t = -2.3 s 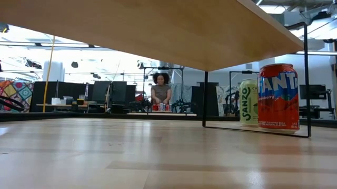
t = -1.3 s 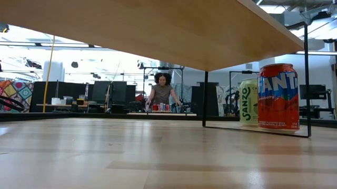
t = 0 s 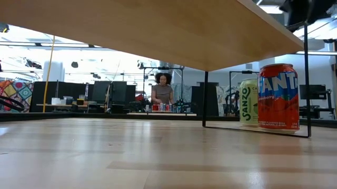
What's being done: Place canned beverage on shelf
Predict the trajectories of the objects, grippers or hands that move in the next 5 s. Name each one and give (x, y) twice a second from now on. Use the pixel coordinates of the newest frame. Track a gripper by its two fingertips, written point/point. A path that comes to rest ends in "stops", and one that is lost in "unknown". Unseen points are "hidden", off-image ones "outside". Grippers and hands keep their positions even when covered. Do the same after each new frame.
red Fanta can: (279, 99) (279, 99) (279, 99) (279, 99) (279, 99) (279, 99) (271, 99) (273, 85) hidden hidden (255, 0)
green Sanzo can: (253, 103) (253, 103) (253, 103) (253, 103) (253, 103) (253, 103) (253, 103) (253, 103) (247, 104) (243, 104) (243, 104)
black robot gripper: (282, 37)/(289, 35) (270, 60)/(290, 54) (263, 66)/(288, 58) (262, 70)/(290, 63) (263, 74)/(293, 69) (264, 77)/(295, 74) (263, 80)/(285, 79) (266, 70)/(283, 70) (255, 43)/(270, 41) outside outside

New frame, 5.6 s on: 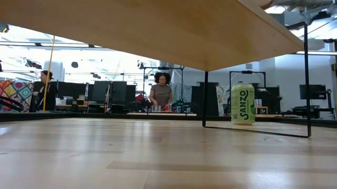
red Fanta can: (257, 0) (251, 0) (251, 0) (258, 0) (264, 0) (266, 0) stops

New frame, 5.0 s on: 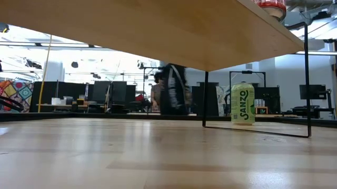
red Fanta can: (267, 0) (266, 0) (264, 0) (263, 0) (255, 0) (254, 0) (252, 1) (245, 6) (242, 8) stops

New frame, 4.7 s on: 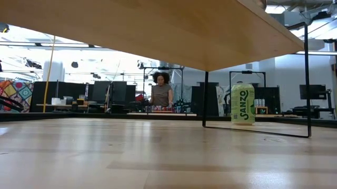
black robot gripper: outside (242, 32)/(266, 30) (240, 26)/(262, 24) outside outside outside outside outside (250, 45)/(258, 43) (244, 57)/(252, 56) (236, 76)/(244, 74)

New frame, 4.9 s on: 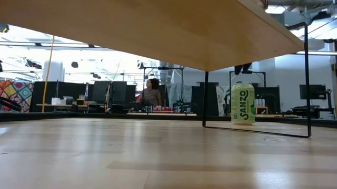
green Sanzo can: (243, 104) (243, 104) (243, 104) (243, 104) (241, 104) (242, 94) (243, 80) hidden hidden hidden (263, 12)
black robot gripper: (236, 75)/(244, 73) (235, 83)/(244, 80) (237, 89)/(248, 85) (237, 95)/(246, 93) (236, 97)/(242, 96) (239, 88)/(241, 86) (242, 75)/(243, 74) outside outside outside outside

